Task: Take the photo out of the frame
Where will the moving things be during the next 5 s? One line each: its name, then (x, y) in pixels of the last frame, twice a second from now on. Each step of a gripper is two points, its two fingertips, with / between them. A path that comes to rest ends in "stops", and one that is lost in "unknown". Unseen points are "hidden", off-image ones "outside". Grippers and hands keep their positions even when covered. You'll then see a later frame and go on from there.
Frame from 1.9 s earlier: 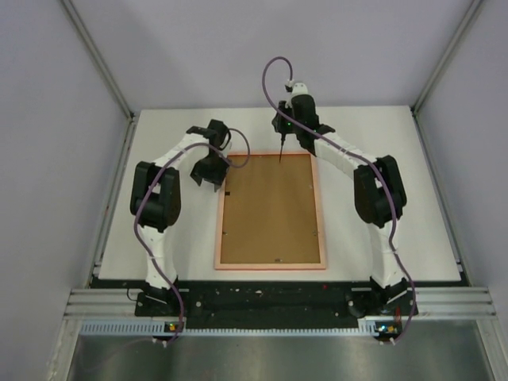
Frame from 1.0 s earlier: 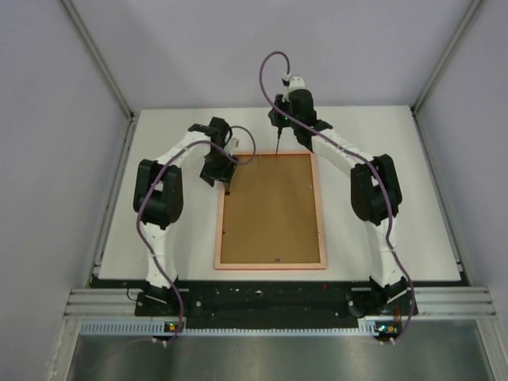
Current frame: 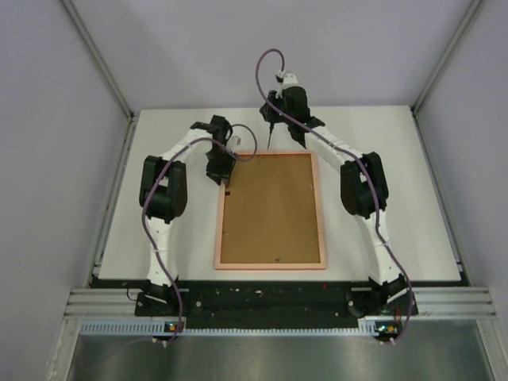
black screwdriver: (272, 125) (270, 123) (271, 123) (271, 125) (273, 127) (276, 129) (277, 131) (276, 132) stops
robot's left gripper: (221, 184)/(228, 186) (228, 180)/(233, 181) (234, 176)/(239, 178) (231, 176)/(240, 178) (231, 177)/(241, 180) (233, 179)/(239, 181) stops
robot's right gripper: (260, 110)/(264, 109) (259, 107)/(262, 107) (260, 106)/(264, 106) (264, 109)/(268, 109) (269, 115)/(272, 115) (273, 114)/(277, 114) (276, 113)/(279, 113) (276, 114)/(279, 114) (277, 115)/(281, 116) (280, 116)/(283, 116) (282, 116)/(286, 116)

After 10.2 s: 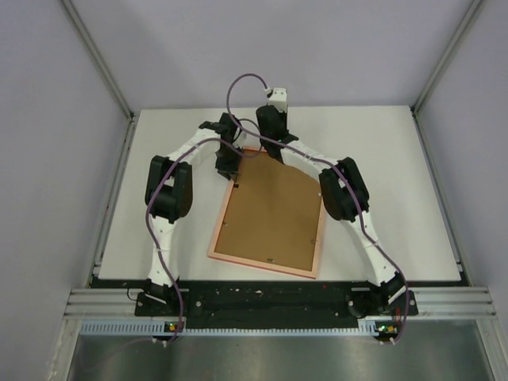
black screwdriver: (274, 138) (275, 135) (277, 129) (286, 125) (311, 130) (334, 137) (344, 138) (345, 139) (345, 142) stops
robot's left gripper: (231, 180)/(234, 180) (231, 180)/(234, 180) (231, 180)/(234, 180) (223, 173)/(235, 175) (211, 174)/(232, 180) (206, 195)/(226, 202) (211, 196)/(227, 203) (216, 201)/(227, 205) (220, 197)/(228, 200) (224, 191)/(228, 193) (228, 179)/(231, 180)
robot's right gripper: (281, 115)/(284, 116) (282, 116)/(285, 117) (278, 116)/(282, 116) (273, 104)/(277, 103) (307, 116)/(310, 116) (325, 118)/(329, 118) (332, 118)/(336, 118) (332, 118)/(336, 117) (331, 122)/(335, 121) stops

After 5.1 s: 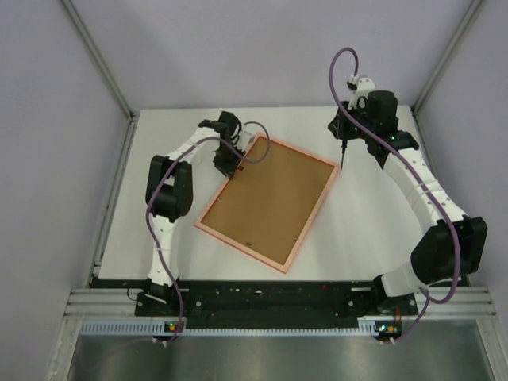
pink picture frame with brown backing: (271, 197) (269, 198) (268, 198) (268, 198) (268, 198) (268, 198) (269, 197) (275, 197) (283, 200) stops
black screwdriver: (344, 144) (344, 145) (344, 146) (343, 147) (345, 147) (346, 146) (341, 147) (329, 145) (316, 140) (315, 134) (313, 131)
robot's left gripper: (228, 177)/(231, 179) (233, 172)/(236, 174) (234, 149)/(246, 160) (222, 165)/(235, 174) (229, 169)/(236, 174) (233, 169)/(235, 171) (237, 168)/(238, 168) (252, 161)/(252, 162) (260, 148)/(266, 163) (227, 132)/(245, 147) (201, 169)/(221, 175)
robot's right gripper: (331, 125)/(334, 125) (331, 126)/(335, 125) (330, 126)/(334, 125) (329, 128)/(333, 127) (332, 128)/(335, 127) (333, 127)/(337, 126) (331, 129)/(335, 129) (323, 127)/(326, 128) (312, 124)/(316, 124) (316, 116)/(320, 116) (310, 115)/(314, 116)

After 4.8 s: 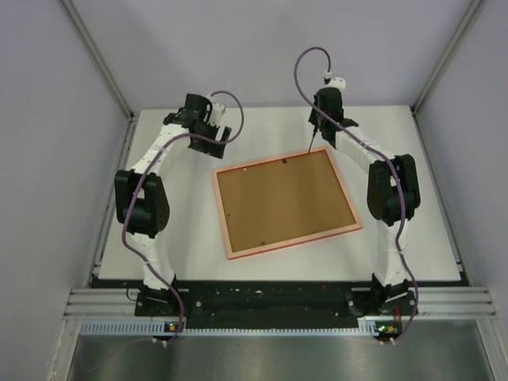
black screwdriver: (315, 129) (307, 133) (302, 135) (301, 135) (301, 134) (299, 134) (298, 134) (297, 134) (297, 134) (297, 134) (293, 136)
robot's left gripper: (200, 150)/(223, 157) (203, 175)/(221, 180) (206, 177)/(223, 181) (207, 178)/(224, 181) (209, 178)/(226, 182) (209, 180)/(226, 183) (211, 182)/(227, 184) (212, 182)/(226, 185) (210, 183)/(222, 185) stops
robot's right gripper: (313, 113)/(317, 113) (308, 119)/(312, 119) (298, 116)/(302, 117) (304, 119)/(307, 119) (302, 117)/(305, 117) (299, 117)/(302, 117) (298, 117)/(301, 117) (297, 118)/(301, 118) (297, 118)/(300, 118) (296, 118)/(299, 118) (292, 120)/(296, 120)

